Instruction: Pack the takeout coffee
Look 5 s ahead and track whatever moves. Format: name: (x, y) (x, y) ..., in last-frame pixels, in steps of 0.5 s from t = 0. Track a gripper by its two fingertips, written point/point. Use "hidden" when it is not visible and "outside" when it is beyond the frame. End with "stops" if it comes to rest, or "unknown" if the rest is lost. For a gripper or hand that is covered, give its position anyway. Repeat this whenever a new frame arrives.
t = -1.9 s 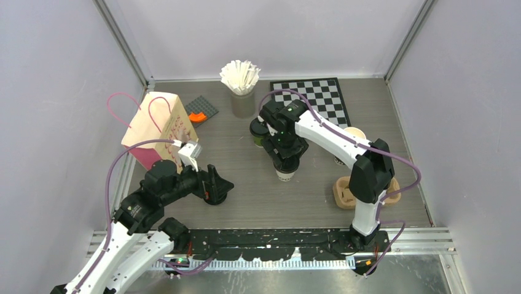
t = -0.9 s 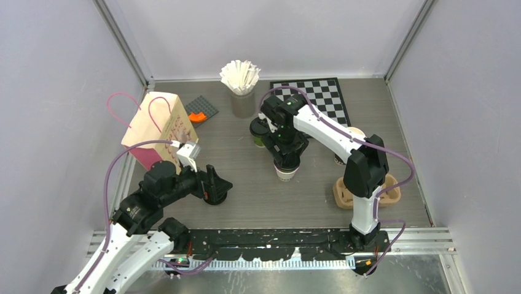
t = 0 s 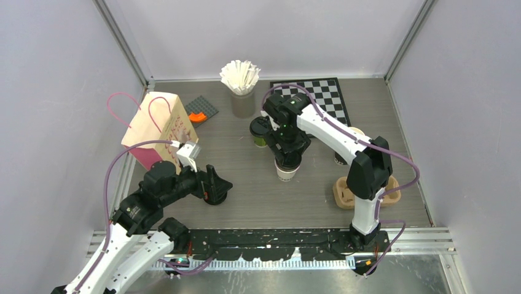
robot's left gripper: (213, 176)/(232, 183) (212, 176)/(231, 182) (211, 176)/(231, 182) (212, 177)/(232, 183) (222, 176)/(240, 178) (236, 170)/(251, 166) (250, 164)/(263, 160) (266, 165)/(275, 160) (268, 168)/(274, 165) (270, 169)/(277, 166) (272, 168)/(279, 167)
robot's right gripper: (282, 165)/(300, 154) (281, 169)/(299, 158) (281, 170)/(300, 160) (281, 171)/(300, 160) (280, 172)/(298, 159) (279, 177)/(295, 164) (280, 179)/(295, 165) (279, 181)/(294, 167) (279, 180)/(294, 166) (283, 182)/(298, 168) (286, 178)/(304, 167)

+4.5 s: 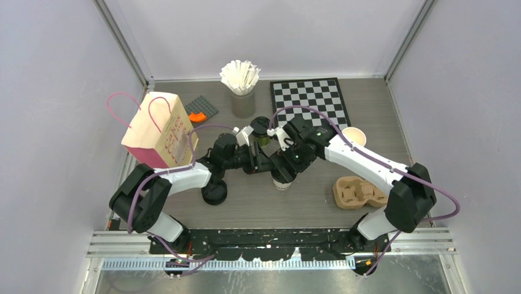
robot's right gripper: (283, 182)/(299, 168) (286, 177)/(304, 166) (290, 165)/(296, 163) (289, 162)/(292, 161) (289, 165)/(299, 163) (286, 165)/(290, 165) (283, 170)/(285, 169) (282, 170)/(284, 169) (282, 170)/(284, 169) (281, 169)/(284, 169) (282, 166)/(287, 166)

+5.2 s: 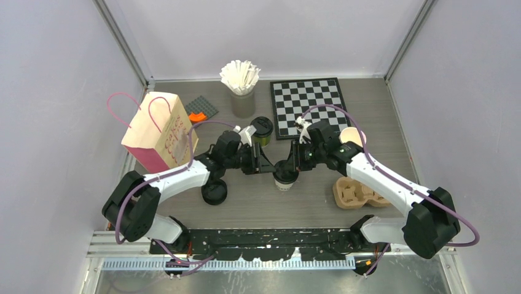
white coffee cup with black lid: (285, 175) (285, 175) (285, 175) (285, 175) (285, 175) (285, 175) (286, 173) (296, 164) (307, 154) (314, 149) (315, 149)
robot's left gripper: (269, 170)/(275, 169) (259, 160)/(272, 159) (213, 162)/(236, 163) (196, 175)/(220, 177) (194, 151)/(221, 150) (188, 155)/(215, 150) (193, 150)/(221, 147) (192, 150)/(220, 148) (180, 142)/(211, 141) (167, 136)/(196, 133) (160, 116)/(190, 112)
robot's right gripper: (284, 169)/(288, 169) (282, 161)/(295, 159) (300, 154)/(322, 151) (290, 158)/(311, 153) (282, 148)/(304, 137) (277, 167)/(296, 150) (274, 175)/(291, 158) (278, 174)/(294, 157) (299, 149)/(319, 140) (300, 140)/(323, 132) (299, 127)/(324, 122)

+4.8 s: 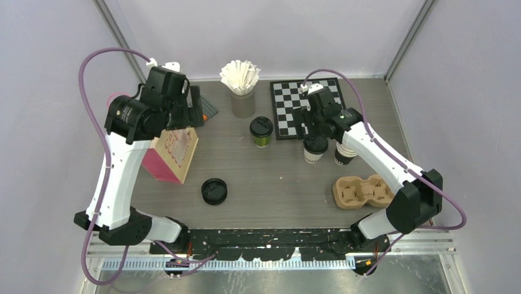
paper bag with pink handles: (161, 136) (161, 136) (162, 136) (167, 137) (180, 126) (194, 109) (250, 144) (269, 143) (270, 162) (274, 167) (274, 167)
robot's left gripper: (169, 121)/(198, 118) (146, 119)/(176, 113) (151, 124)/(174, 118) (170, 123)/(176, 122) (173, 106)/(174, 106) (201, 95)/(201, 95) (242, 134)/(242, 135) (260, 139)/(260, 140) (261, 151)/(260, 164) (236, 129)/(248, 153) (204, 115)/(232, 126)
robot's right gripper: (300, 133)/(324, 126) (298, 125)/(323, 121) (301, 132)/(325, 126) (300, 133)/(324, 127) (300, 127)/(324, 122) (306, 108)/(333, 107) (324, 101)/(353, 103) (327, 103)/(357, 105) (325, 106)/(355, 106) (324, 109)/(353, 111) (328, 127)/(355, 135)

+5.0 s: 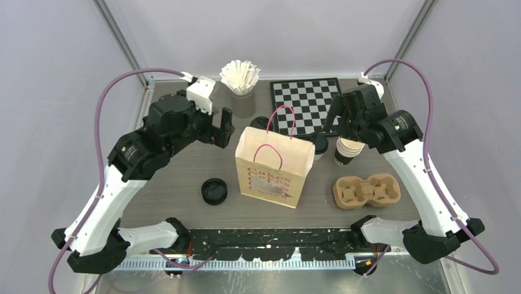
robot's left gripper: (205, 114)/(234, 126) (192, 131)/(221, 137) (193, 141)/(222, 147) (193, 141)/(221, 147) (194, 137)/(223, 143) stops
robot's right gripper: (327, 126)/(355, 134) (350, 159)/(367, 177) (364, 173)/(371, 189) (365, 181)/(370, 193) (365, 181)/(370, 193) (366, 181)/(371, 193) (365, 183)/(371, 195) (366, 186)/(369, 195) stops

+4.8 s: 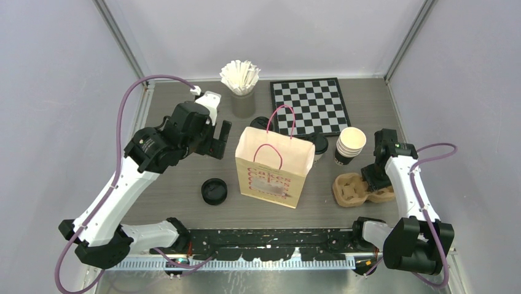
cardboard cup carrier: (367, 187) (367, 187) (367, 187) (372, 178) (380, 157) (366, 114) (311, 82) (287, 127) (289, 167) stops
robot's left gripper: (197, 135)/(224, 144) (196, 135)/(223, 144) (195, 136)/(222, 145) (195, 137)/(222, 146) (200, 137)/(227, 147) (216, 143)/(239, 150) (220, 145)/(241, 144) (219, 141)/(237, 137) (221, 139)/(238, 135) (230, 139)/(246, 137) (247, 137)/(247, 137)
robot's right gripper: (365, 182)/(369, 191) (365, 182)/(369, 191) (365, 182)/(370, 191) (368, 180)/(372, 188) (381, 159)/(387, 168) (376, 107)/(384, 113) (302, 81)/(312, 79) (265, 104)/(273, 98) (264, 128)/(271, 122) (266, 135)/(275, 127) (284, 128)/(302, 118)

